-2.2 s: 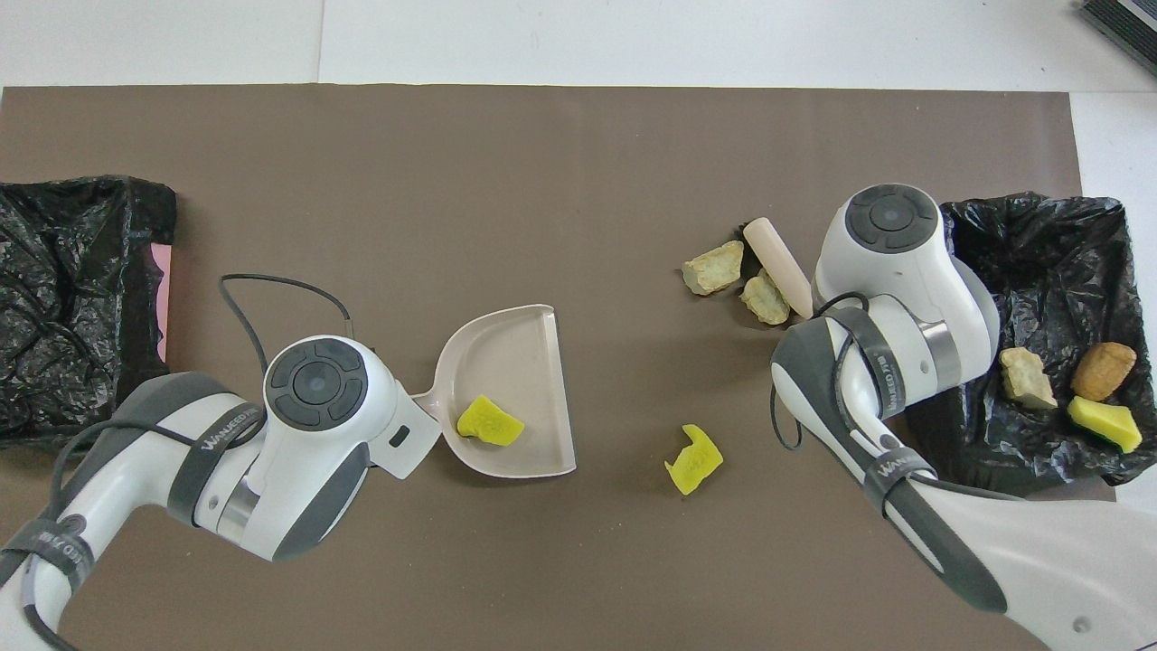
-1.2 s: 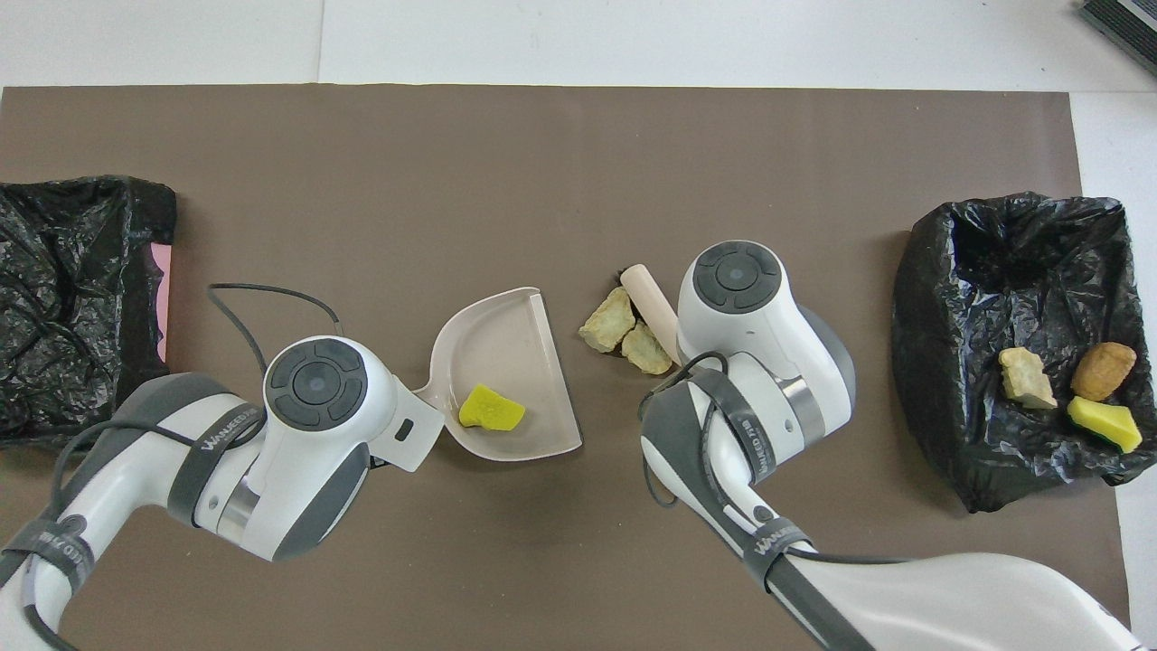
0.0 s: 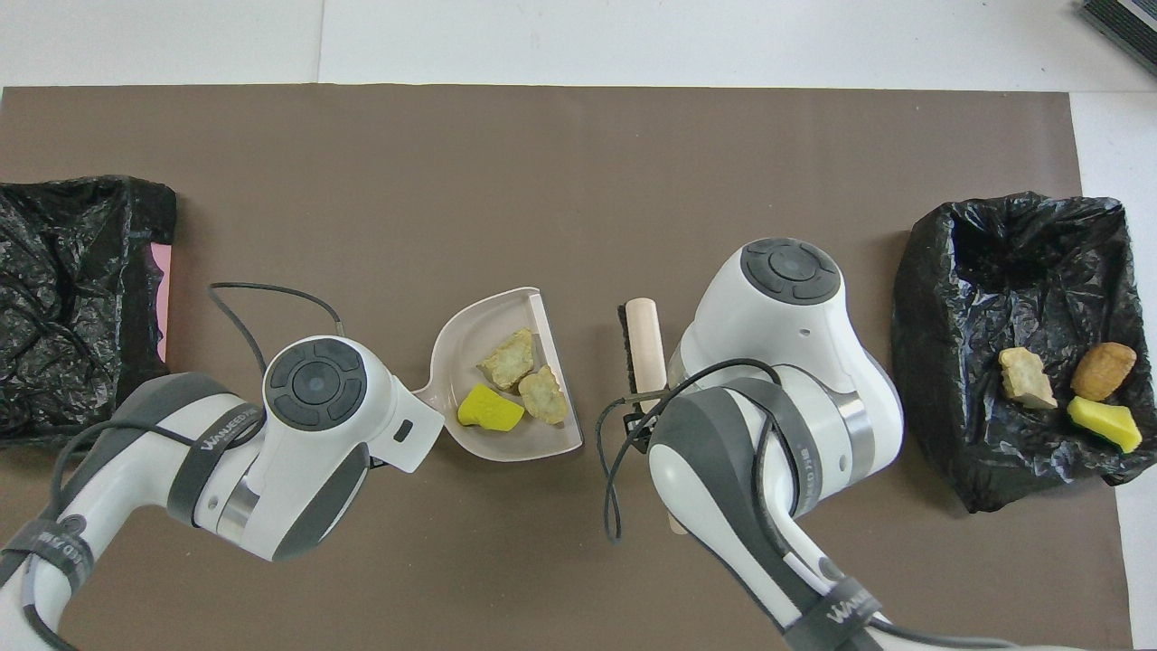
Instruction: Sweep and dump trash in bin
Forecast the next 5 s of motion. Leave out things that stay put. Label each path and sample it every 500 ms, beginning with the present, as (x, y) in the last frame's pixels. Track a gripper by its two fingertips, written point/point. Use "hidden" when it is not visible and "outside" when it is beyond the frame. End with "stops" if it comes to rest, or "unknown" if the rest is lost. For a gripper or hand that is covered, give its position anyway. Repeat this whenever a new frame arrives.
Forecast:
beige dustpan: (495, 378) (495, 396) (508, 412) (508, 412) (508, 412) (498, 408) (488, 404) (485, 403) (485, 403) (482, 402) (441, 385)
beige hand brush: (658, 416) hidden (727, 568) (670, 525) (563, 503) hidden hidden hidden hidden hidden hidden
beige stone-like chunk: (508, 356) (518, 375) (533, 392) (533, 392) (509, 385) (486, 383) (474, 381) (472, 380) (472, 380) (470, 379) (428, 359)
tan stone-like chunk: (542, 394) (546, 419) (559, 438) (559, 438) (527, 439) (508, 439) (504, 436) (504, 434) (503, 434) (495, 435) (458, 418)
yellow sponge piece: (490, 409) (490, 424) (503, 438) (503, 438) (491, 444) (475, 442) (465, 439) (463, 438) (463, 438) (460, 437) (416, 418)
yellow sponge piece: hidden (692, 459) (692, 459) (657, 435) (563, 409) (530, 406) (538, 402) (542, 400) (538, 401) (512, 408) (478, 390)
robot's left gripper: (377, 421)/(373, 399) (377, 420)/(376, 398) (391, 428)/(391, 405) (390, 429)/(390, 406) (388, 429)/(388, 406) (379, 426)/(379, 403) (365, 420)/(365, 397) (364, 419)/(365, 396) (365, 419)/(365, 396) (363, 418)/(363, 396) (320, 395)/(321, 372)
robot's right gripper: (672, 450)/(654, 452) (712, 538)/(692, 533) (727, 615)/(709, 609) (676, 569)/(659, 563) (569, 542)/(552, 538) (538, 541)/(520, 537) (592, 530)/(572, 529) (637, 530)/(618, 532) (607, 514)/(590, 518) (580, 520)/(563, 523) (618, 510)/(599, 513)

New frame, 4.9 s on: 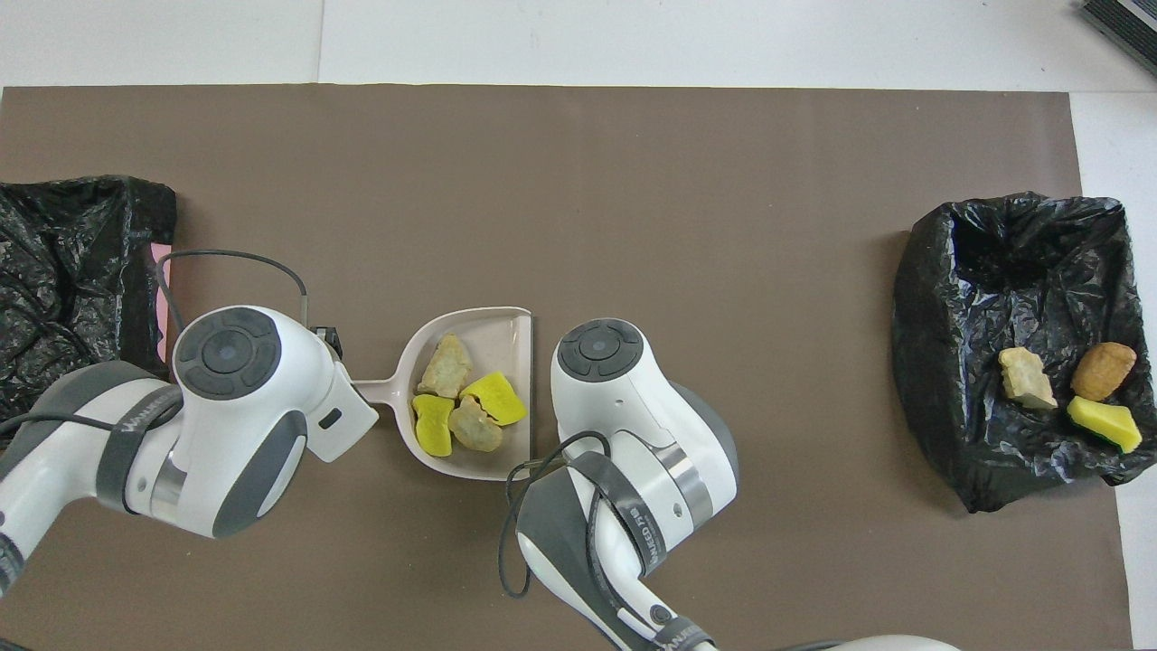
beige dustpan: (457, 392) (316, 337) (132, 290) (26, 303) (5, 325) hidden hidden hidden (113, 270) (280, 229) (414, 215)
beige stone-like chunk: (445, 367) (303, 314) (111, 274) (0, 277) hidden (1, 305) (2, 318) hidden hidden hidden (4, 325)
tan stone-like chunk: (474, 425) (343, 371) (163, 327) (33, 339) (31, 359) (89, 368) (90, 371) (90, 371) (90, 371) hidden hidden
yellow sponge piece: (432, 425) (297, 376) (116, 344) (7, 353) hidden hidden (0, 409) (19, 367) (18, 367) hidden (18, 367)
yellow sponge piece: (494, 398) (358, 336) (171, 284) (38, 294) (12, 318) (28, 341) (27, 363) hidden hidden hidden hidden
robot's left gripper: (334, 402)/(335, 379) (189, 354)/(189, 329) outside outside outside outside outside outside outside (191, 333)/(170, 317) (385, 317)/(362, 310)
robot's right gripper: (618, 510)/(600, 512) (607, 521)/(589, 524) (551, 574)/(532, 576) (541, 576)/(522, 577) (549, 568)/(507, 571) (553, 553)/(480, 558) (581, 507)/(503, 508) (679, 434)/(598, 454) (793, 354)/(713, 383) (896, 298)/(814, 331) (1002, 296)/(914, 318)

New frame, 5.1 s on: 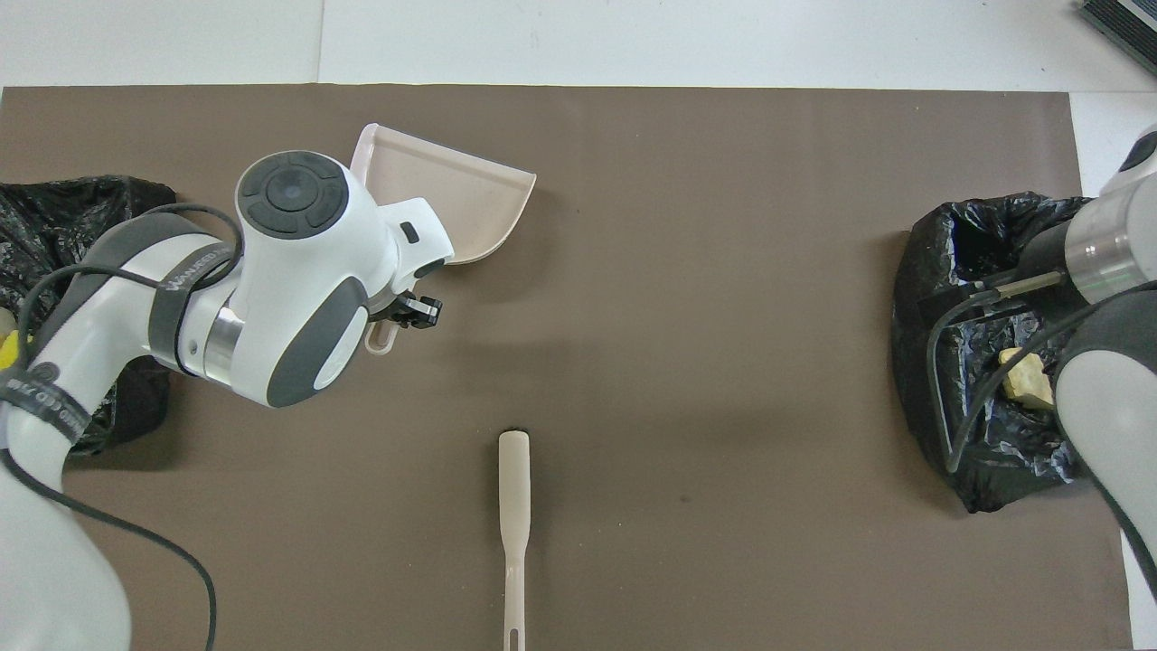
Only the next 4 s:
beige dustpan: (434, 213) (480, 209) (511, 218) stops
robot's left gripper: (406, 316)/(383, 310) (481, 305)/(458, 304) (521, 304)/(499, 304) (537, 297)/(472, 297) (403, 267)/(324, 258) (199, 279)/(101, 262) (101, 308)/outside (121, 318)/(19, 300) (132, 330)/(30, 313)
robot's right gripper: (1014, 296)/(925, 316) (1038, 294)/(949, 311) (1096, 306)/(1003, 315) (1108, 307)/(1010, 305) (1133, 322)/(1032, 319) (1131, 329)/(1030, 327) (1140, 312)/(1038, 309) stops

